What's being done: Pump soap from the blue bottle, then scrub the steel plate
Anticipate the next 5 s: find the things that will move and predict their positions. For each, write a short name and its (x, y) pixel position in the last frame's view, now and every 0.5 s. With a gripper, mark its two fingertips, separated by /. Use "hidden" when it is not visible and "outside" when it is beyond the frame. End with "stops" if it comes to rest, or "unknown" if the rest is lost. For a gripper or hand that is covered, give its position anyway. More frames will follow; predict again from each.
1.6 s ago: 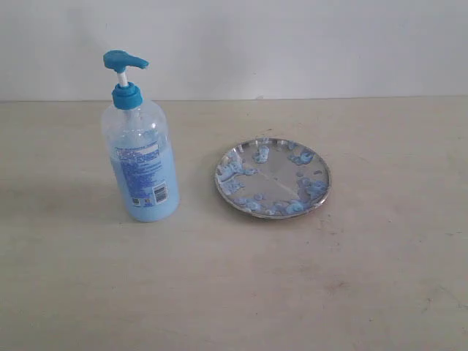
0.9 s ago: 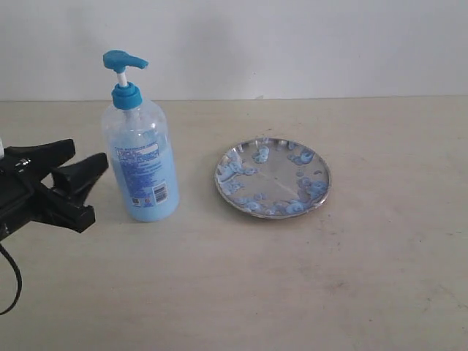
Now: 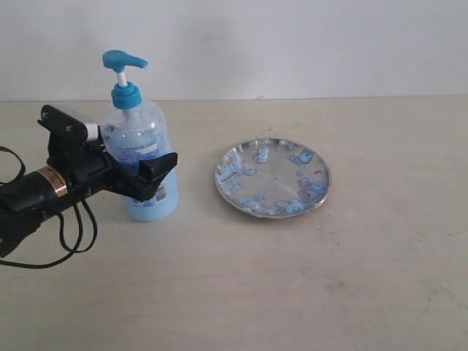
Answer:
blue soap pump bottle: (140, 147) (143, 143) (146, 139) (151, 133) (162, 119) (167, 119) stops
robot's left gripper: (127, 130)/(174, 157) (138, 131)/(175, 152) (143, 129)/(179, 152) (147, 127)/(182, 153) (155, 112)/(188, 140) (161, 112)/(195, 141) (160, 107)/(195, 132) stops
robot's right gripper: outside outside outside outside outside (262, 23)/(262, 23) outside (160, 22)/(160, 22) (165, 32)/(165, 32) (161, 45)/(161, 45) (161, 46)/(161, 46)

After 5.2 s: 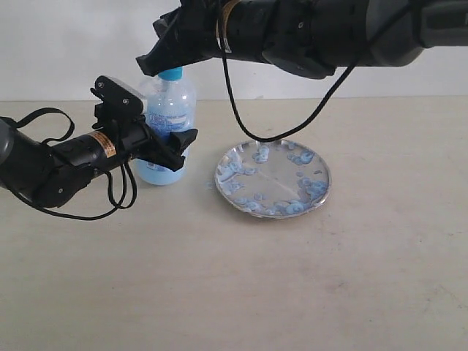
blue soap pump bottle: (166, 116) (173, 116) (177, 117) (181, 117) (181, 117) (181, 116) (179, 116) (177, 115) (175, 116) stops
robot's left gripper: (161, 108)/(197, 132) (168, 109)/(202, 135) (168, 110)/(203, 135) (175, 110)/(210, 135) (175, 108)/(211, 133) (174, 108)/(210, 133) (172, 108)/(209, 132) (172, 108)/(209, 132) (174, 112)/(212, 127) (163, 108)/(205, 120) (151, 90)/(203, 101)
robot's right gripper: (160, 37)/(160, 37) (165, 5)/(165, 5) (178, 2)/(178, 2) (180, 7)/(180, 7) (194, 6)/(194, 6) (187, 27)/(187, 27) (183, 48)/(183, 48) (185, 54)/(185, 54) outside outside (301, 33)/(301, 33)

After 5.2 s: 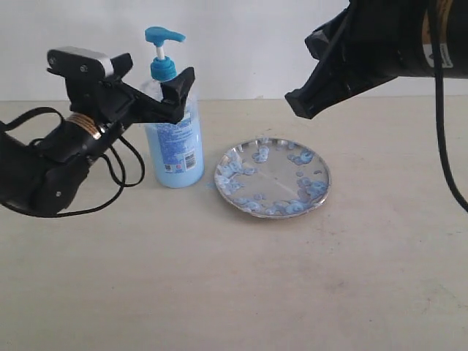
robot's left gripper: (134, 56)/(192, 71) outside outside outside outside stops
robot's right gripper: (311, 38)/(311, 38) (401, 0)/(401, 0) outside outside (310, 104)/(310, 104) (273, 175)/(273, 175) (286, 170)/(286, 170) (322, 161)/(322, 161) (316, 117)/(316, 117) outside outside

